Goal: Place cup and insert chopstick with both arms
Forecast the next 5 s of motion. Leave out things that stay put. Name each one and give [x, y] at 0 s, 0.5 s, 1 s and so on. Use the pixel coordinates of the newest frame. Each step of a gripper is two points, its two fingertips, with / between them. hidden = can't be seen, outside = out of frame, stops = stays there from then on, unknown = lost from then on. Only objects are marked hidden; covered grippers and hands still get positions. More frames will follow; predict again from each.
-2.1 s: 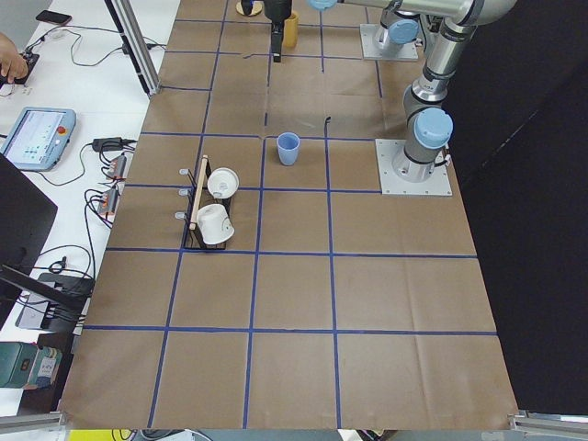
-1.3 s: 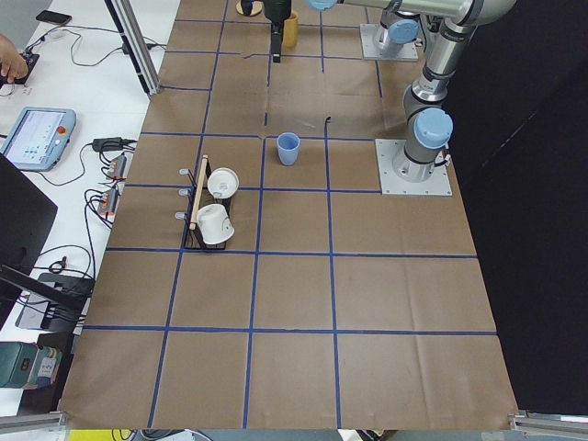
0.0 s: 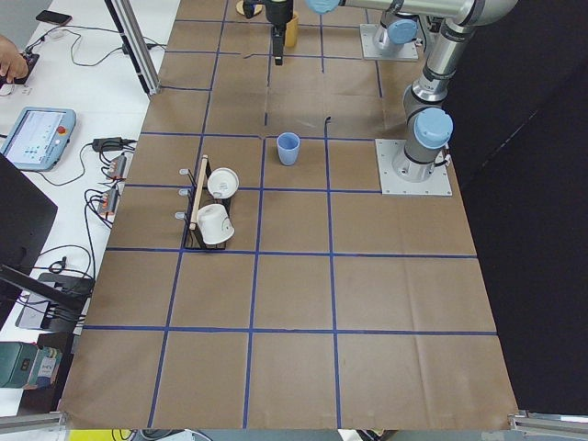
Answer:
light blue cup: [288, 149] [288, 149] [288, 149] [288, 149] [288, 149] [288, 149] [289, 150] [289, 151] [286, 145] [276, 124] [270, 109]
robot's left gripper: [279, 66]/[281, 48] [280, 75]/[281, 56] [290, 109]/[288, 88] [285, 134]/[285, 113] [291, 153]/[290, 132] [294, 161]/[292, 140] [293, 165]/[291, 145] [293, 162]/[292, 152] [289, 155]/[289, 154] [279, 133]/[279, 132] [272, 100]/[272, 99]
robot's right gripper: outside outside [285, 1]/outside [275, 12]/outside [272, 16]/[271, 2] [277, 13]/outside [277, 13]/[277, 1] [277, 11]/[277, 8] [276, 10]/[276, 8] [272, 2]/[272, 1] outside

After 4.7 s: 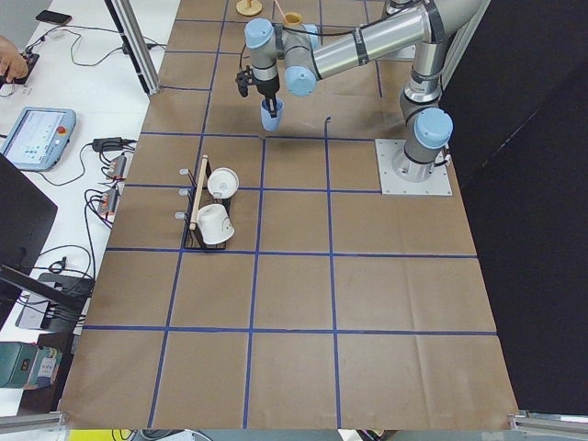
light blue cup: [271, 115] [269, 104] [268, 94] [266, 84] stops
pink chopstick: [281, 12] hidden hidden hidden hidden hidden [254, 32] [254, 45] [258, 45] [261, 44] [265, 49]
robot's left gripper: [274, 118]/[274, 117] [270, 89]/[269, 88] [271, 83]/[271, 82] [271, 85]/[271, 83] [262, 77]/[260, 62] [256, 61]/[258, 42] [269, 62]/[272, 44] [282, 71]/[284, 53] stops
robot's right gripper: outside outside outside outside outside outside outside [248, 17]/[249, 16] [251, 18]/[251, 17] [255, 19]/[255, 19] [261, 27]/[262, 27]

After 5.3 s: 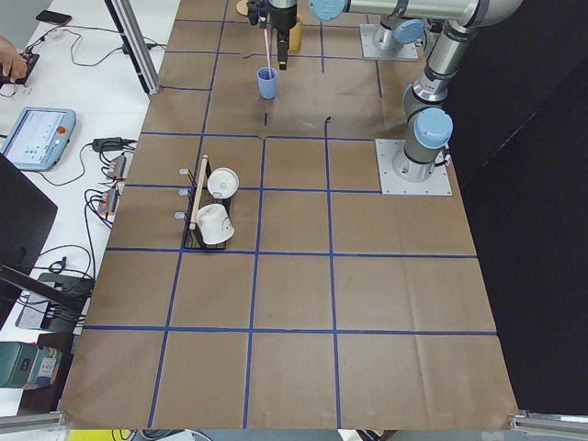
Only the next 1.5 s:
pink chopstick: [268, 52] [265, 63] stops
robot's right gripper: [262, 29]/[263, 29] [261, 27]/[263, 24] [267, 16]/[268, 8] outside

